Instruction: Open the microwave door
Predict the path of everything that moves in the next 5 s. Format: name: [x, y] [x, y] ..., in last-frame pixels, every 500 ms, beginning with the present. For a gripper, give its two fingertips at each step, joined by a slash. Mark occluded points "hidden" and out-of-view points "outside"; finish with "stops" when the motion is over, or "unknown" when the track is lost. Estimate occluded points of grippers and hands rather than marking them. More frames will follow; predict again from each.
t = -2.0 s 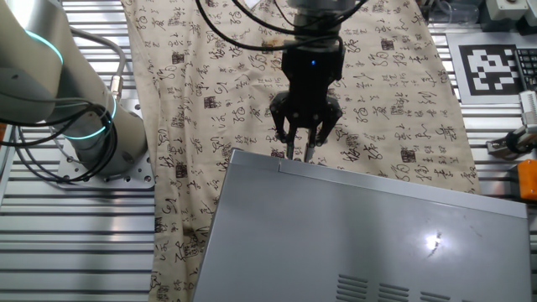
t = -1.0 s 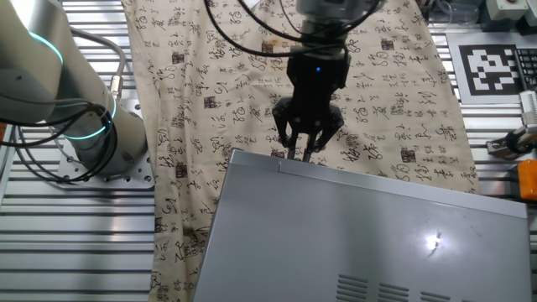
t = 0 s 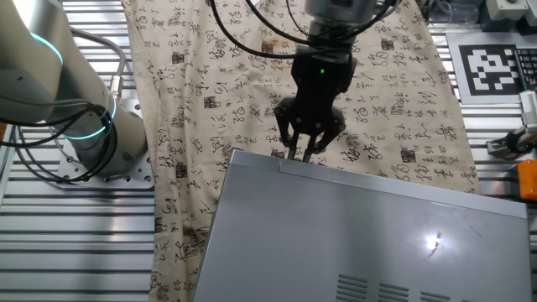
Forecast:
gripper: [294, 165]/[301, 166] [294, 165]/[301, 166] [295, 165]/[301, 166] [295, 164]/[301, 166] [296, 163]/[302, 166] [296, 163]/[303, 165] [298, 162]/[305, 164] [298, 162]/[304, 164] [300, 161]/[306, 163] [301, 157]/[307, 160] [306, 148]/[312, 150]

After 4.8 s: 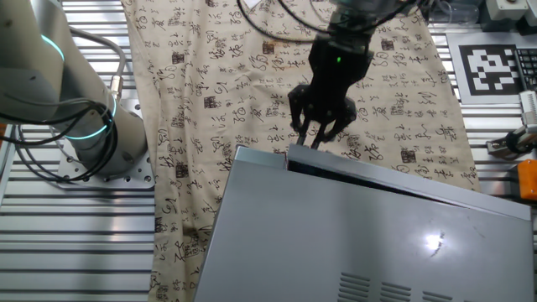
gripper: [305, 149]/[311, 151] [307, 145]/[313, 147] [313, 142]/[319, 145] [317, 133]/[333, 144] [321, 128]/[339, 139] [328, 129]/[334, 132] [327, 132]/[327, 132] [329, 118]/[329, 118] [334, 102]/[334, 102] [335, 82]/[335, 82] [333, 71]/[333, 71]

